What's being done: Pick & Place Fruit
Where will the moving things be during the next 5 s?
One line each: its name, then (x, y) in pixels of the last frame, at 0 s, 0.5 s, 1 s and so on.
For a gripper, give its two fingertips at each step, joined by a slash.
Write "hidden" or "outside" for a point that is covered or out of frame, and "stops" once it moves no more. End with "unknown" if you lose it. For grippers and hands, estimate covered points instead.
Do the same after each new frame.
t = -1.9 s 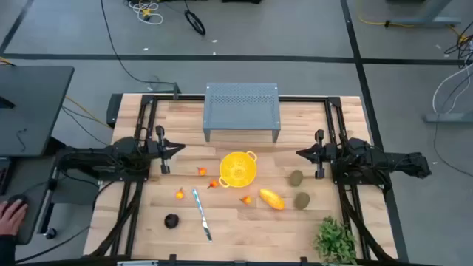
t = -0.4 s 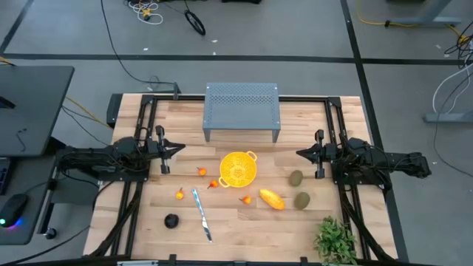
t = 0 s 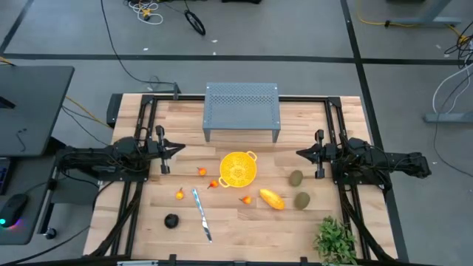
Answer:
robot's left gripper: (185, 145)/(185, 146) (185, 146)/(185, 147) (181, 146)/(181, 147) (176, 136)/(176, 137) (181, 126)/(181, 127) (186, 124)/(186, 125) stops
robot's right gripper: (296, 152)/(296, 152) (296, 152)/(296, 152) (296, 152)/(296, 152) (296, 152)/(296, 152) (297, 151)/(297, 151) (304, 139)/(304, 139) (303, 131)/(303, 131) (293, 127)/(293, 127) (277, 144)/(277, 144) (268, 161)/(268, 161) (265, 167)/(265, 166)

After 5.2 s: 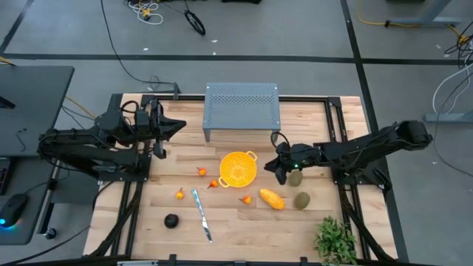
yellow colander: (238, 169) (238, 169) (238, 169) (238, 169) (238, 169) (238, 170) (241, 172) (242, 172) (239, 170) (235, 165) (233, 154)
robot's right gripper: (264, 168)/(265, 165) (260, 164)/(266, 160) (254, 159)/(259, 157) (250, 158)/(255, 156) (251, 160)/(254, 159) (252, 158)/(253, 158) (252, 158)/(253, 158) (249, 155)/(250, 155) (248, 153)/(248, 153) (245, 147)/(245, 147) (245, 134)/(245, 134)

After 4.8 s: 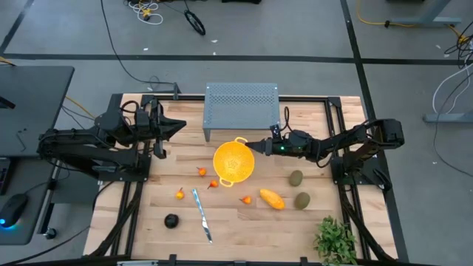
yellow colander: (234, 162) (233, 141) (237, 121) (241, 103) (240, 93) (244, 95) stops
robot's right gripper: (245, 143)/(245, 143) (247, 124)/(247, 124) (254, 106)/(254, 106) (260, 91)/(260, 91) (258, 83)/(259, 84) (263, 86)/(264, 86) stops

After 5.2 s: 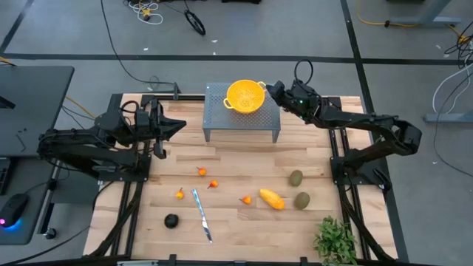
robot's left gripper: (186, 122)/(186, 123) (186, 122)/(186, 123) (186, 123)/(187, 125) (190, 132)/(190, 135) (199, 136)/(198, 151) (204, 149)/(201, 164) (205, 156)/(201, 171) (206, 161)/(201, 174) (205, 163)/(200, 175) (205, 165)/(199, 176) (204, 167)/(197, 178)
robot's right gripper: (266, 86)/(269, 89) (268, 93)/(271, 94) (261, 118)/(264, 113) (260, 138)/(261, 130) stops

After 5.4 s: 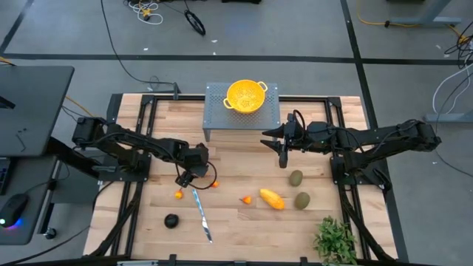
robot's left gripper: (205, 166)/(198, 177) (207, 166)/(199, 176) (207, 168)/(199, 178) (207, 168)/(199, 178) (206, 168)/(198, 178) (206, 168)/(199, 178) (209, 166)/(202, 177) (206, 168)/(202, 175) (205, 168)/(201, 175) (206, 167)/(202, 173) (211, 163)/(207, 169)

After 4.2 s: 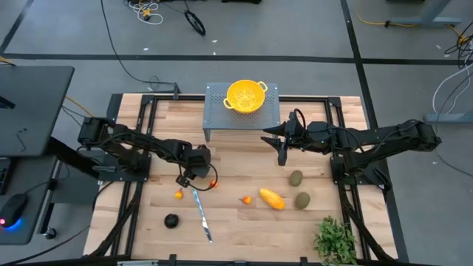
small orange pear: hidden hidden hidden (207, 154) (214, 139) (220, 108) (222, 92) (228, 93) (234, 94) (238, 96) (242, 101)
robot's left gripper: (203, 168)/(199, 174) (209, 166)/(205, 172) (212, 159)/(208, 166) (209, 152)/(206, 159) (217, 134)/(216, 142) (221, 103)/(223, 111) (224, 89)/(226, 96) (235, 89)/(237, 95) (235, 88)/(238, 95) (238, 91)/(240, 98) (237, 86)/(241, 99)

